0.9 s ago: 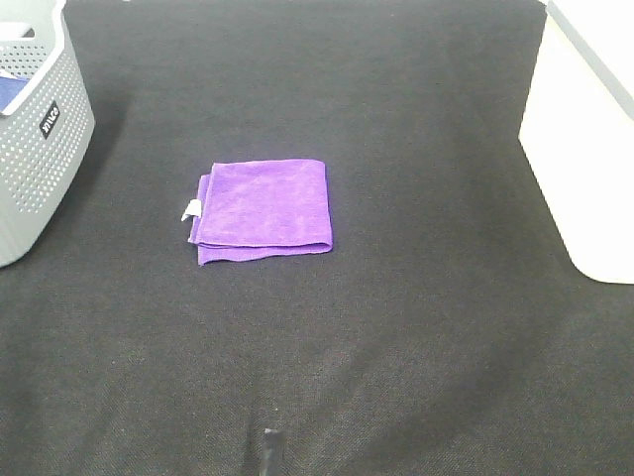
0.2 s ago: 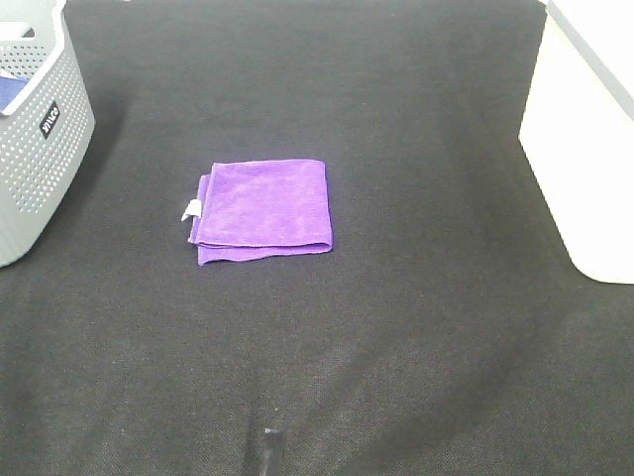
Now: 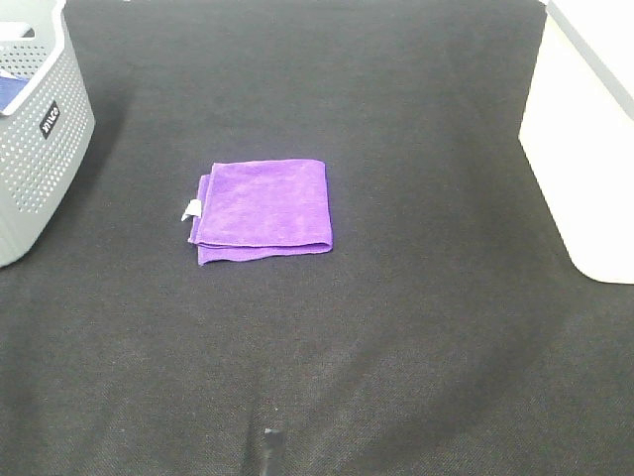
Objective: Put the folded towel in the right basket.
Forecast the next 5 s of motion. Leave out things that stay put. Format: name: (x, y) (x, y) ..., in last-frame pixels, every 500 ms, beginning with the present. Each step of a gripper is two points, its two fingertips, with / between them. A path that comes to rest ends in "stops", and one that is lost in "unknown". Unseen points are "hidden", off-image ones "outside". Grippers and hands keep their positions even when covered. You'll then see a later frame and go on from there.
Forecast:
black robot gripper: outside outside outside outside outside outside outside (369, 85)/(459, 99) (333, 124)/(412, 142) (298, 172)/(362, 193) (276, 178)/(328, 198)

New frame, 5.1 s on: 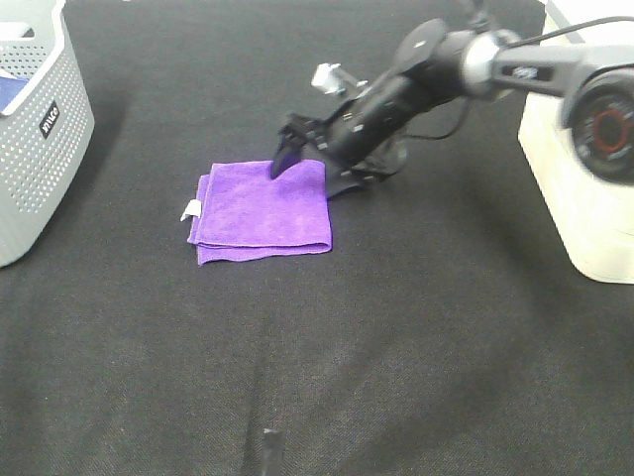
folded purple towel: (263, 209) (285, 199) hidden hidden hidden hidden hidden hidden hidden hidden hidden
black robot gripper: (272, 178)/(323, 197) (290, 166)/(319, 172) outside outside outside outside outside outside outside outside outside

